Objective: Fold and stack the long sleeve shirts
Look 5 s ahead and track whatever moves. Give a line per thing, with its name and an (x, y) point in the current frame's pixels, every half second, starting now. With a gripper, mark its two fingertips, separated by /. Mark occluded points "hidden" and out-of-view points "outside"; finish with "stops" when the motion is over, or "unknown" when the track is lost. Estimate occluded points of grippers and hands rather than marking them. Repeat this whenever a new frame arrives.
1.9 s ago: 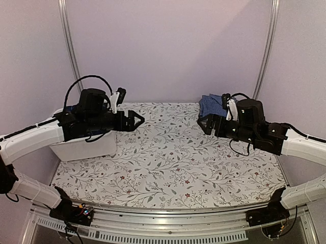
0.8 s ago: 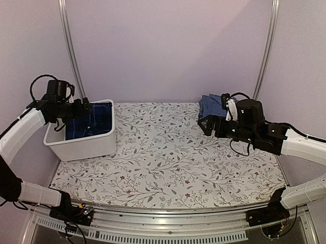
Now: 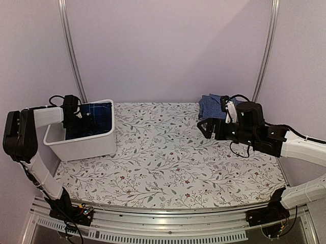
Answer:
dark blue plaid shirt: (90, 123) (89, 116) (86, 102) (112, 85) (156, 96) (191, 144) (200, 167) (200, 167) (200, 167) (205, 163) (207, 161)
robot's left gripper: (81, 133)/(95, 126) (86, 126)/(86, 126) (79, 103)/(80, 103) (90, 70)/(90, 69) (152, 87)/(153, 87) (179, 143)/(181, 143) (163, 150)/(173, 150) (154, 166)/(164, 167) (155, 161)/(164, 161) (159, 152)/(168, 152) (179, 146)/(187, 146)
robot's right gripper: (198, 125)/(215, 126) (197, 124)/(214, 125) (196, 126)/(213, 127) (193, 120)/(210, 122) (201, 116)/(218, 118) (208, 127)/(227, 125) (204, 155)/(220, 151) (180, 188)/(196, 177) (178, 185)/(186, 181) (201, 144)/(202, 144) (221, 134)/(221, 134)

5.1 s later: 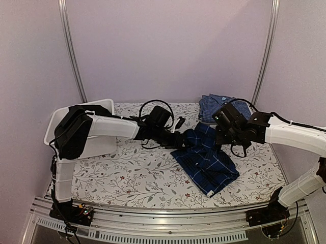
dark blue plaid shirt: (207, 161) (206, 156) (205, 147) (201, 145) (196, 168) stops
white plastic bin: (83, 132) (83, 132) (83, 132) (83, 132) (83, 132) (83, 132) (78, 133) (78, 138) (77, 138) (78, 137) (85, 126)
black buttoned shirt: (89, 123) (89, 123) (89, 123) (89, 123) (89, 123) (89, 123) (86, 124) (86, 129) (86, 130) (86, 128) (92, 117)
robot's left gripper: (182, 147)/(190, 147) (180, 147)/(180, 147) (166, 122)/(166, 122) (155, 117)/(155, 117) (146, 136)/(148, 136) (135, 141)/(138, 141) (127, 126)/(131, 125) (123, 128)/(138, 128) (113, 149)/(130, 148) (103, 163)/(122, 163) (94, 148)/(114, 146)
robot's right gripper: (223, 134)/(223, 134) (228, 130)/(228, 130) (238, 93)/(238, 93) (223, 74)/(223, 74) (194, 107)/(207, 105) (196, 115)/(211, 114) (195, 133)/(210, 132) (194, 134)/(210, 133) (194, 134)/(210, 132) (195, 137)/(211, 135) (196, 139)/(212, 138)

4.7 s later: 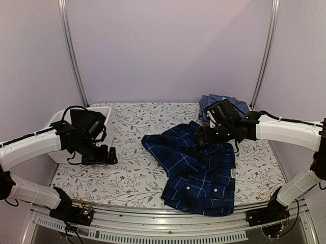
dark blue plaid shirt: (195, 168) (195, 168) (195, 168) (195, 168) (195, 168) (196, 168) (197, 168) (192, 166) (184, 163) (179, 161) (179, 161)
white plastic bin: (78, 136) (91, 118) (97, 104) stops
black buttoned shirt: (87, 127) (96, 108) (102, 97) stops
robot's left gripper: (97, 162)/(117, 162) (106, 129)/(123, 126) (108, 119)/(123, 113) (123, 122)/(138, 118) (135, 148)/(150, 143) (156, 161)/(166, 156) (158, 156)/(158, 156) (127, 141)/(127, 141) (119, 121)/(119, 121) (127, 127)/(138, 124) (136, 153)/(146, 150)
robot's right gripper: (196, 138)/(212, 136) (196, 139)/(213, 138) (198, 139)/(214, 138) (195, 142)/(211, 140) (197, 148)/(214, 146) (202, 150)/(217, 150) (211, 147)/(213, 147) (221, 133)/(221, 133) (232, 121)/(233, 121) (217, 122)/(229, 122) (188, 152)/(201, 148)

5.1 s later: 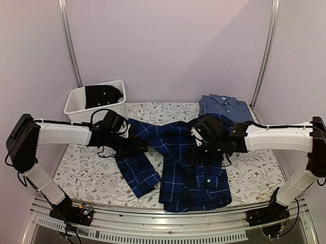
dark blue plaid shirt: (179, 161) (179, 161) (178, 161) (174, 164) (172, 164) (172, 164) (171, 163) (166, 163) stops
robot's left gripper: (137, 154)/(147, 150) (140, 153)/(150, 148) (137, 153)/(147, 149) (124, 146)/(134, 142) (110, 167)/(120, 162) (121, 169)/(122, 168) (93, 142)/(93, 142) (76, 140)/(78, 138) (96, 140)/(104, 136) (98, 146)/(111, 142) (110, 141)/(124, 139)
robot's right gripper: (186, 158)/(198, 153) (179, 183)/(188, 179) (166, 177)/(166, 177) (137, 175)/(137, 175) (136, 179)/(148, 174) (153, 161)/(168, 157) (171, 171)/(186, 168) (176, 177)/(191, 173) (180, 172)/(195, 168) (183, 173)/(198, 170) (185, 174)/(200, 171)

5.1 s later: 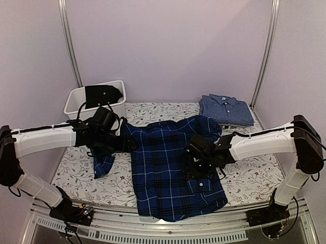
dark blue plaid shirt: (168, 163) (168, 163) (162, 165) (161, 165) (161, 165) (161, 165) (161, 165) (161, 165) (161, 165) (165, 161) (169, 160)
robot's left gripper: (124, 148)/(138, 147) (146, 164)/(159, 164) (135, 169)/(148, 168) (135, 168)/(147, 168) (135, 168)/(147, 168) (135, 168)/(147, 168) (135, 168)/(147, 168) (135, 168)/(147, 168) (135, 168)/(147, 168) (135, 168)/(147, 168) (136, 170)/(148, 171)
robot's right gripper: (186, 174)/(201, 171) (184, 180)/(199, 176) (187, 182)/(202, 177) (184, 188)/(198, 184) (192, 184)/(193, 184) (189, 169)/(196, 168) (185, 177)/(196, 175) (191, 179)/(194, 178) (196, 167)/(196, 167) (212, 114)/(212, 114) (242, 95)/(242, 95)

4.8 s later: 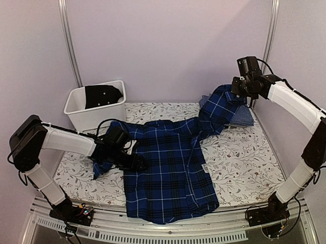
dark blue plaid shirt: (168, 159) (170, 164) (169, 167) (168, 168) (166, 170) (164, 171) (163, 173) (163, 172) stops
robot's left gripper: (135, 169)/(147, 169) (134, 178)/(145, 180) (127, 183)/(139, 184) (137, 161)/(150, 160) (146, 162)/(158, 161) (143, 173)/(154, 172) (138, 178)/(149, 177) (133, 181)/(146, 180) (136, 176)/(148, 175) (137, 172)/(149, 171) (138, 170)/(150, 169)
robot's right gripper: (238, 88)/(238, 88) (257, 107)/(257, 107) (263, 115)/(265, 116) (242, 113)/(253, 116) (192, 111)/(200, 112) (174, 122)/(179, 122) (165, 134)/(170, 135) (173, 126)/(177, 126) (174, 121)/(180, 121) (175, 119)/(182, 119) (184, 133)/(190, 133)

